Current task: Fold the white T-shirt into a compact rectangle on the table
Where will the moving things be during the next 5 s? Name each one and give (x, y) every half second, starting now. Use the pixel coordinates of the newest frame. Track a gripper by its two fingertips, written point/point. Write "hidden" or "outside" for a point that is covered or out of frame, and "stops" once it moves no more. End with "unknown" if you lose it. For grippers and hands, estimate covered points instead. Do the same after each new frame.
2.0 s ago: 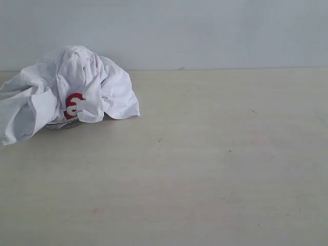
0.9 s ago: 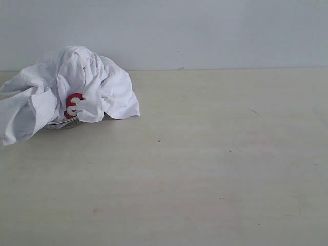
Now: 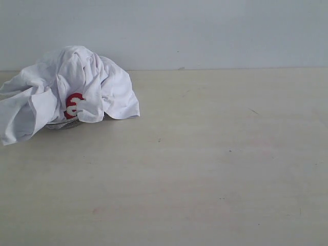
white T-shirt with red lettering: (69, 91) (69, 91) (69, 91) (69, 91) (69, 91) (69, 91) (69, 92) (69, 94) (75, 59) (87, 40) (100, 70)
robot's left gripper: outside outside outside outside outside (24, 30)/(25, 29) (61, 59)/(83, 53) (80, 73)/(85, 73) outside outside outside

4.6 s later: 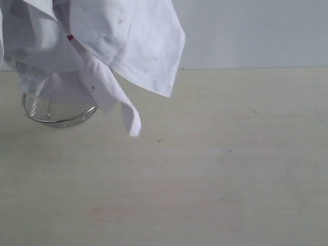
white T-shirt with red lettering: (90, 36) (103, 79) (114, 117) (121, 135) (122, 152) (123, 164) stops
robot's left gripper: outside outside (122, 32)/(125, 31) (119, 54)/(123, 54) (101, 46)/(134, 39) (44, 38)/(76, 32) (28, 22)/(61, 14) (21, 7)/outside outside outside outside

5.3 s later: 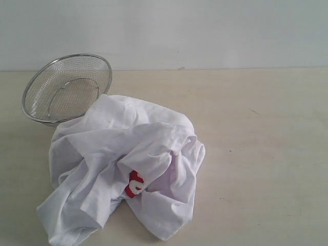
white T-shirt with red lettering: (123, 164) (123, 164) (123, 164) (123, 164) (123, 164) (127, 160) (146, 140) (161, 133) (177, 126) (165, 129) (162, 135)
robot's left gripper: outside (37, 6)/(49, 4) (17, 70)/(20, 69) (39, 111)/(41, 110) (39, 111)/(41, 111) (39, 111)/(41, 111) (40, 113)/(42, 112) (33, 103)/(35, 102) (32, 102)/(34, 102) (32, 102)/(34, 102) (32, 108)/(41, 109)
robot's right gripper: outside (266, 20)/(266, 20) (209, 90)/(209, 90) (148, 116)/(172, 93) (149, 141)/(168, 117) (161, 147)/(166, 139) (157, 31)/(157, 30) outside (181, 8)/(182, 8) (186, 31)/(187, 31) (172, 44)/(195, 37)

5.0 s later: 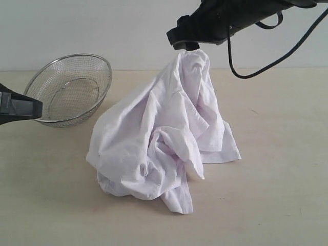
white T-shirt with red lettering: (162, 135) (162, 135) (162, 135) (162, 135) (162, 135) (162, 135) (162, 135) (153, 123) (153, 126) stops
robot's left gripper: (32, 108)/(41, 109) (66, 107)/(85, 107) (160, 98)/(180, 102) (178, 135)/(197, 140) (169, 140)/(189, 149) (134, 114)/(156, 124) (102, 104)/(124, 111) (75, 99)/(97, 106) (74, 106)/(97, 112) (77, 109)/(100, 114) (78, 109)/(100, 114)
robot's right gripper: (172, 44)/(195, 37) (215, 23)/(243, 18) (230, 77)/(253, 77) (208, 104)/(228, 105) (195, 118)/(213, 119) (160, 143)/(179, 139) (174, 150)/(177, 149) (148, 47)/(148, 47) (141, 40)/(143, 40) (138, 47)/(158, 45) (185, 69)/(203, 69)

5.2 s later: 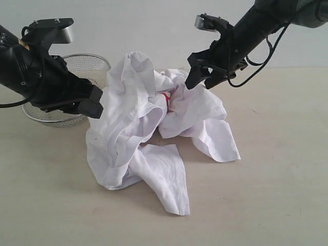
white T-shirt with red lettering: (153, 128) (154, 129) (161, 141) (174, 160) (178, 173) (169, 177) (169, 177) (168, 178) (168, 178) (168, 178) (168, 172)
robot's left gripper: (78, 109)/(100, 114) (78, 109)/(101, 113) (79, 108)/(102, 112) (73, 87)/(97, 91) (68, 80)/(93, 85) (68, 79)/(92, 84) (68, 79)/(92, 84) (67, 82)/(91, 88) (59, 83)/(83, 88) stops
robot's right gripper: (185, 86)/(203, 86) (198, 118)/(203, 119) (214, 103)/(214, 103) (237, 150)/(237, 150) (218, 197)/(218, 197) (201, 193)/(204, 191) (180, 192)/(205, 178) (141, 123)/(156, 111) (135, 140)/(153, 123) (141, 140)/(149, 133) (150, 59)/(150, 59)

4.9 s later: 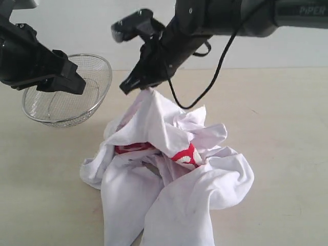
white T-shirt with red lettering: (168, 172) (168, 174) (168, 174) (168, 175) (177, 143) (180, 145) (184, 146) (184, 147) (184, 147) (189, 146) (196, 146)
robot's left gripper: (59, 83)/(83, 88) (60, 82)/(84, 87) (60, 81)/(84, 86) (60, 81)/(84, 86) (59, 83)/(83, 88) (59, 83)/(83, 88) (63, 84)/(83, 88) (92, 77)/(94, 78) (124, 104)/(126, 104) (133, 113)/(135, 113) (135, 123)/(136, 122)
robot's right gripper: (139, 87)/(140, 87) (158, 69)/(174, 63) (124, 115)/(146, 106) (151, 120)/(152, 120) (190, 33)/(190, 33) (210, 55)/(210, 55) (192, 37)/(214, 42) (234, 12)/(234, 12) (245, 92)/(245, 93) (228, 114)/(228, 114) (247, 122)/(247, 122)

